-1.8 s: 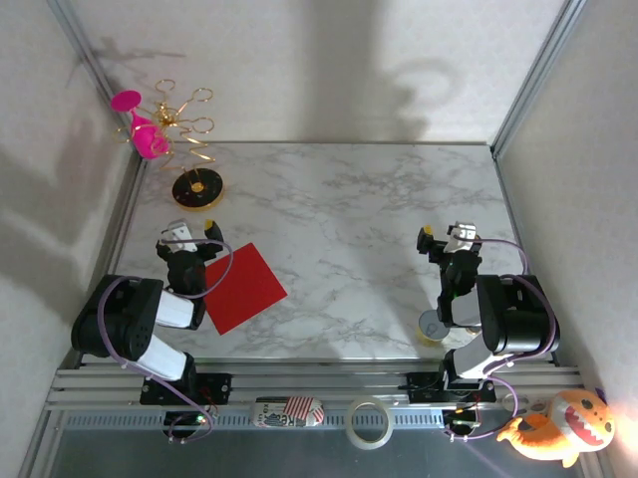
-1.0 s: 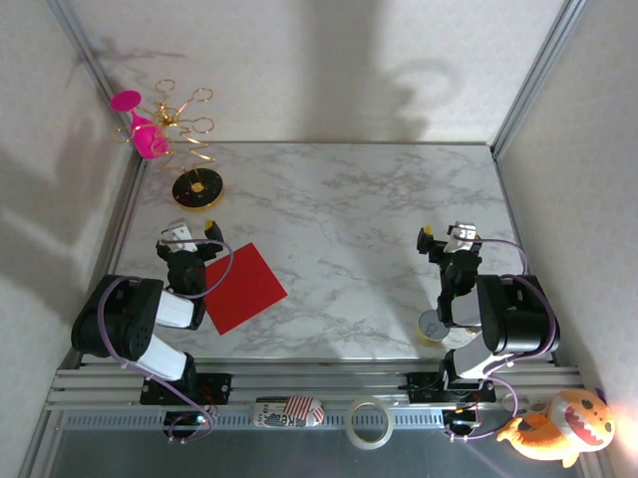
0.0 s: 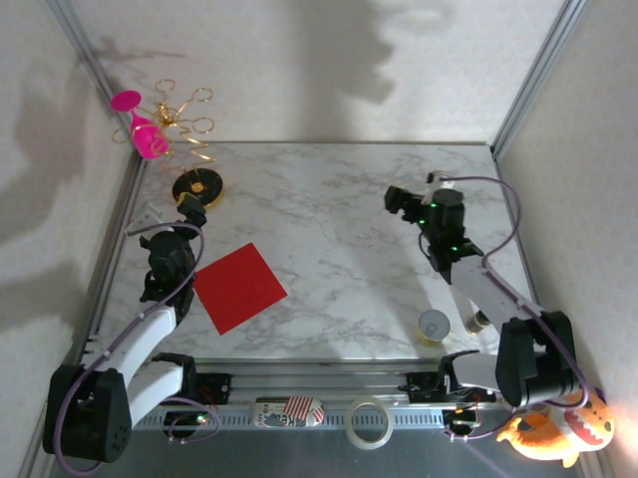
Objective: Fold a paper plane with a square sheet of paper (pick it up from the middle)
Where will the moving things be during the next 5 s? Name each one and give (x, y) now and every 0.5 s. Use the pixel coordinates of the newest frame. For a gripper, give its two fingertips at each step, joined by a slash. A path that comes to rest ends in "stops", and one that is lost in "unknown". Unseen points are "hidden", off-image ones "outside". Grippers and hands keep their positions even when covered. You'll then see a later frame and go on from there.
red sheet of paper: (238, 288) (238, 288) (240, 286) (242, 283) (304, 264) (322, 260) stops
robot's left gripper: (156, 218)/(183, 196) (162, 221)/(187, 197) (156, 222)/(182, 199) (155, 223)/(182, 199) (166, 223)/(193, 201) (206, 212)/(235, 195) (288, 235)/(321, 230) (306, 248)/(338, 245) (307, 251)/(337, 250) stops
robot's right gripper: (393, 189)/(424, 196) (275, 238)/(303, 237) (239, 263)/(258, 260) (242, 265)/(262, 261) (313, 244)/(334, 249) (327, 227)/(350, 233) (398, 209)/(429, 220) stops

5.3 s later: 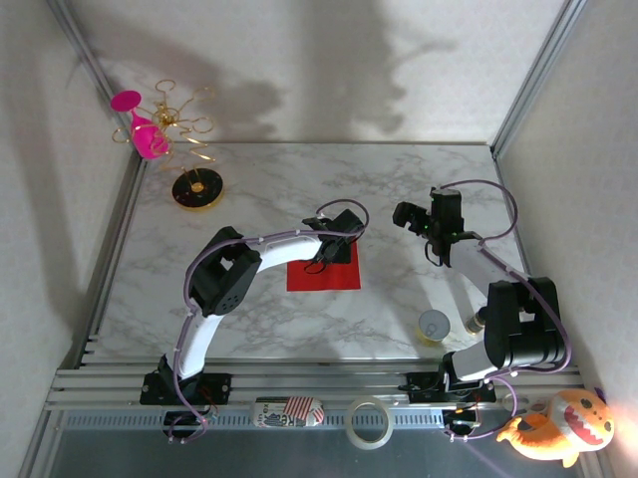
red sheet of paper: (323, 260) (323, 259) (327, 252) (330, 245) (320, 254) stops
robot's left gripper: (311, 253)/(339, 254) (313, 253)/(336, 252) (327, 248)/(338, 247) (322, 235)/(330, 232) (309, 249)/(316, 246) (308, 252)/(315, 250) (305, 251)/(316, 248) (296, 255)/(313, 248) (300, 259)/(314, 254) (300, 260)/(310, 257) (300, 260)/(310, 258)
robot's right gripper: (402, 212)/(431, 223) (401, 213)/(430, 224) (394, 210)/(422, 221) (371, 213)/(387, 223) (337, 237)/(346, 242) (329, 247)/(329, 247) (328, 251)/(329, 251) (328, 251)/(329, 251) (328, 251)/(329, 251) (325, 239)/(331, 242) (363, 229)/(372, 235)

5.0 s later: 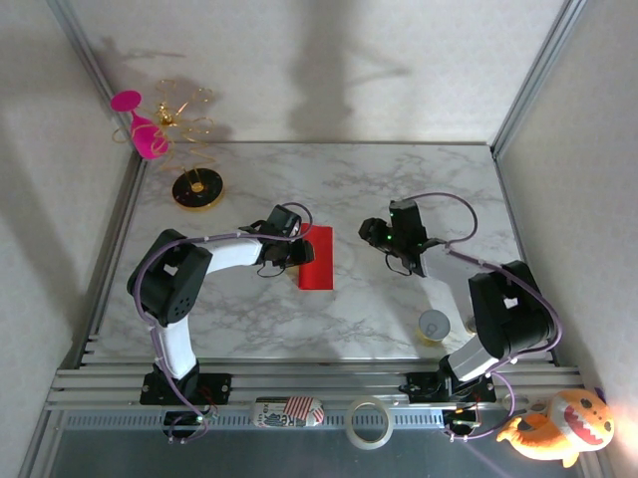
robot's right gripper: (363, 229)/(373, 235) (364, 232)/(374, 238) (361, 237)/(370, 242) (342, 244)/(346, 246) (324, 250)/(326, 251) (325, 256)/(326, 257) (326, 257)/(327, 257) (323, 254)/(327, 256) (338, 242)/(344, 245) (337, 244)/(341, 247) (326, 249)/(328, 250)

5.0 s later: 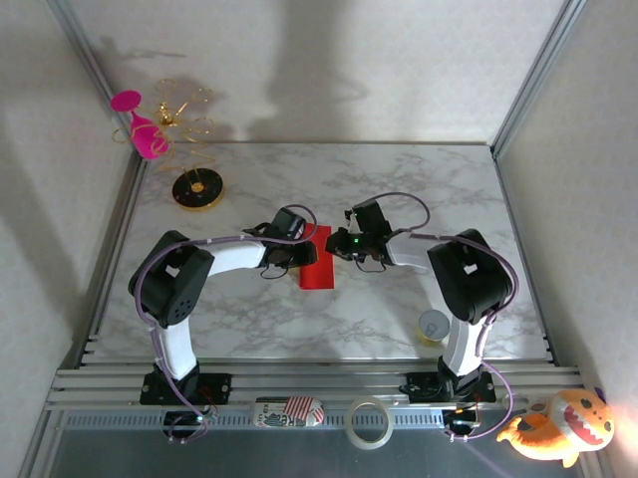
robot's left gripper: (298, 260)/(311, 258) (298, 261)/(311, 258) (282, 248)/(296, 245) (310, 245)/(315, 244) (314, 258)/(315, 258) (305, 262)/(306, 261) (282, 259)/(283, 258) (306, 266)/(307, 265) (292, 276)/(293, 276) (305, 270)/(306, 270) (300, 284)/(300, 284)

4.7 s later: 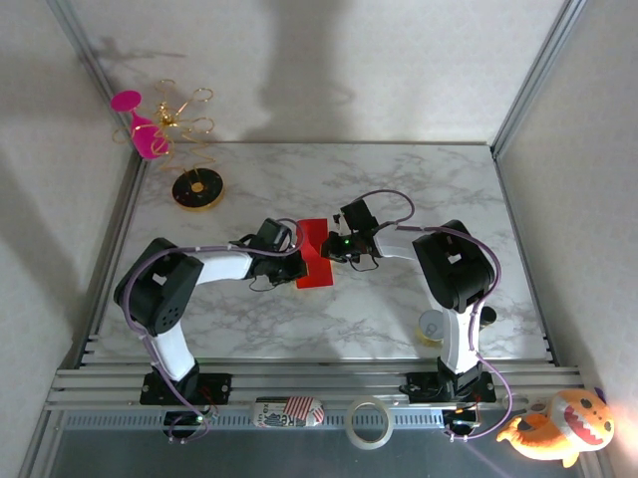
robot's left gripper: (304, 274)/(305, 274) (300, 288)/(300, 288) (297, 257)/(297, 256) (305, 251)/(305, 251) (277, 246)/(277, 246) (304, 242)/(305, 242) (287, 239)/(287, 239) (299, 232)/(300, 232) (292, 233)/(293, 233) (272, 218)/(274, 217) (290, 226)/(291, 226)

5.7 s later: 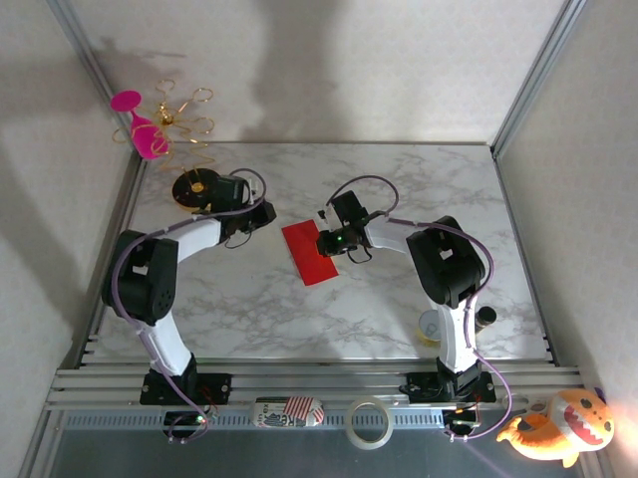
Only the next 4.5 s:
robot's left gripper: (273, 214)/(275, 214) (293, 234)/(293, 234) (292, 237)/(293, 237) (292, 237)/(293, 236) (295, 238)/(296, 237) (294, 237)/(294, 237) (294, 237)/(295, 237) (291, 226)/(296, 224) (290, 229)/(296, 225) (297, 225)/(303, 221)
robot's right gripper: (322, 252)/(323, 252) (323, 249)/(324, 249) (314, 240)/(317, 240) (303, 258)/(304, 258) (304, 261)/(305, 261) (307, 266)/(308, 266) (317, 285)/(318, 285) (321, 255)/(325, 255) (322, 251)/(328, 252) (319, 261)/(327, 265)

